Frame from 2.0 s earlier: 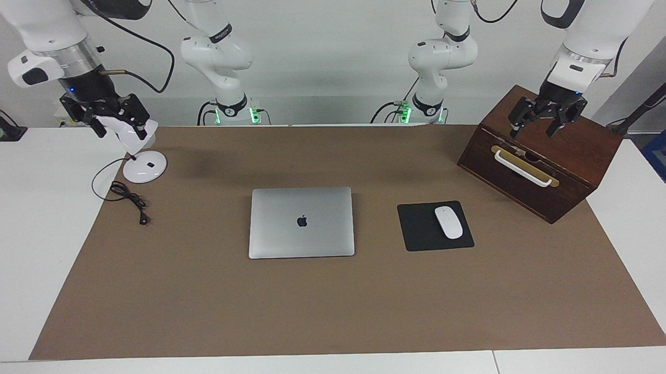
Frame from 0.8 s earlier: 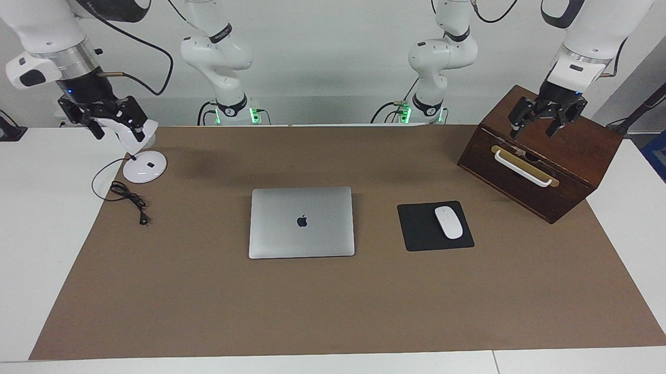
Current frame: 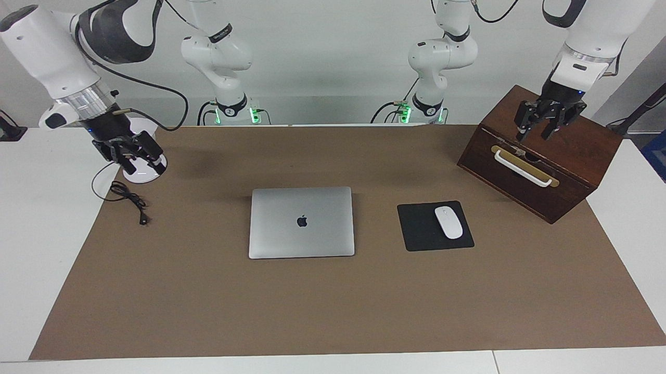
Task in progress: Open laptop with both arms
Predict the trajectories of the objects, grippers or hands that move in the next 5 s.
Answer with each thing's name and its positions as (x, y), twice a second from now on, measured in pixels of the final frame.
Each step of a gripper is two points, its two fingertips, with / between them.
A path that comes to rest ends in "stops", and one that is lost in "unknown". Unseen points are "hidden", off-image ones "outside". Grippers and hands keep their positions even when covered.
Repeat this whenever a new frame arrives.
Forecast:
robot's left gripper: (521, 138)/(546, 136) (537, 143)/(538, 143) (536, 144)/(536, 144) (539, 150)/(539, 150) (512, 168)/(512, 168) (473, 180)/(474, 180) (443, 188)/(444, 188) (411, 192)/(412, 192) (380, 184)/(381, 184) (364, 177)/(364, 177) (355, 179)/(355, 180)
robot's right gripper: (133, 172)/(161, 172) (170, 180)/(183, 183) (209, 187)/(217, 191) (217, 188)/(223, 192) (219, 188)/(224, 194) (218, 188)/(223, 194) (217, 189)/(221, 196) (217, 189)/(221, 196) (217, 190)/(221, 197) (214, 194)/(218, 202) (226, 203)/(231, 213)

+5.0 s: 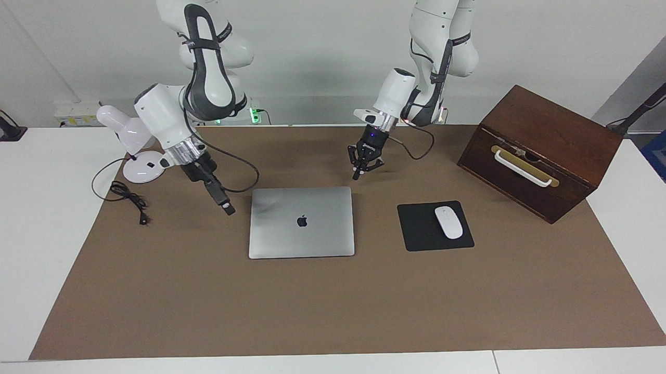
robot's left gripper: (354, 180)/(355, 180) (351, 186)/(351, 187) (346, 192)/(347, 192) (344, 196)/(345, 196) stops
robot's right gripper: (227, 203)/(232, 213) (242, 207)/(247, 219) (246, 209)/(251, 221) (249, 212)/(255, 225) (248, 214)/(254, 226) (248, 214)/(255, 227) (253, 216)/(259, 229) (256, 220)/(263, 232) (256, 223)/(261, 235) (256, 225)/(259, 237) (253, 229)/(258, 239)

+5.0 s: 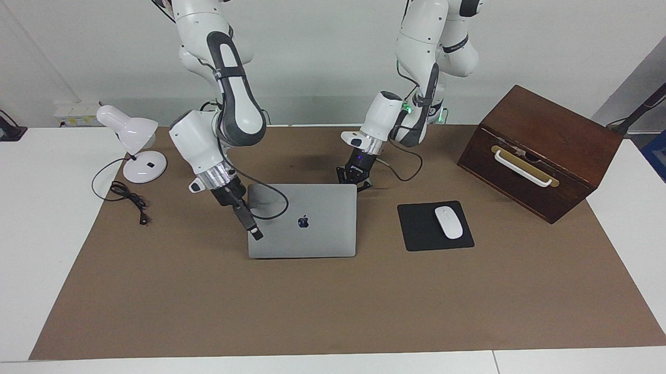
robot's right gripper: (252, 229)/(257, 240) (251, 232)/(256, 242) (249, 234)/(253, 244) (244, 241)/(248, 250) (240, 245)/(244, 253) (240, 249)/(244, 257) (235, 252)/(238, 260) (262, 248)/(265, 253) (271, 244)/(275, 247) (254, 229)/(261, 219) (163, 230)/(198, 219)

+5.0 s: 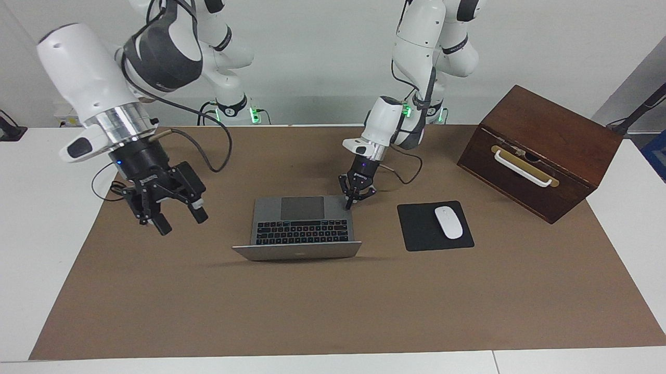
robot's left gripper: (348, 209)/(348, 209) (346, 208)/(347, 208) (349, 201)/(349, 201) (358, 196)/(358, 196) (376, 193)/(376, 193) (405, 187)/(405, 187) (451, 165)/(451, 165) (494, 148)/(494, 148) (515, 145)/(516, 145) (503, 141)/(530, 144) (505, 141)/(539, 143)
robot's right gripper: (168, 232)/(201, 222) (132, 179)/(171, 172) (129, 154)/(160, 158) (126, 144)/(159, 148) (128, 142)/(160, 146) (128, 142)/(160, 147) (112, 140)/(146, 147) (96, 138)/(131, 146) stops

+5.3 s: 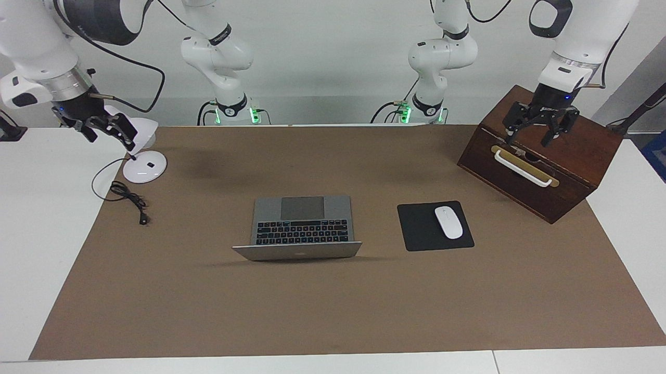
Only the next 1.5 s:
robot's left gripper: (516, 140)/(550, 141) (524, 148)/(559, 149) (522, 158)/(557, 158) (530, 155)/(566, 155)

